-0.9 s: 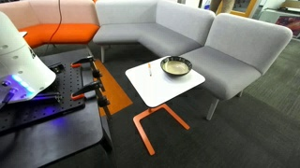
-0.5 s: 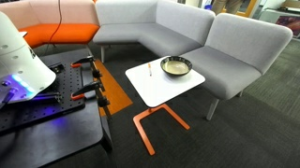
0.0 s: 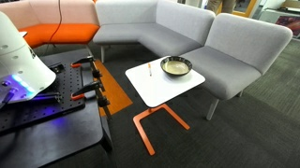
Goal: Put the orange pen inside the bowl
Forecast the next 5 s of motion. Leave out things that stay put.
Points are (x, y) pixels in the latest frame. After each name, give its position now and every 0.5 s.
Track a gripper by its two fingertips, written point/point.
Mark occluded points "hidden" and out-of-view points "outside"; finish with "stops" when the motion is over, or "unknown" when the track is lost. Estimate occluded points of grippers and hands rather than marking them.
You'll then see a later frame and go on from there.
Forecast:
gripper: outside outside outside outside (140, 5)/(130, 6) (147, 31)/(133, 30) (147, 30)/(133, 29) (147, 41)/(133, 40) (154, 56)/(141, 56) (153, 63)/(141, 62) (152, 67)/(143, 67)

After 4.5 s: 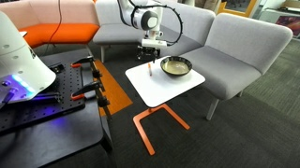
orange and white pen: (150, 70) (150, 70) (150, 70) (150, 70) (150, 70) (150, 70) (150, 70) (151, 67) (154, 59) (166, 55) (173, 64)
gripper: (153, 63)/(141, 62) (152, 67)/(143, 66) (152, 68)/(145, 68) (152, 58)/(152, 58) (152, 60)/(146, 60) (157, 64)/(144, 64) (153, 68)/(146, 68) (151, 67)/(149, 67) (155, 57)/(153, 57) (168, 55)/(165, 55) (175, 58)/(173, 58)

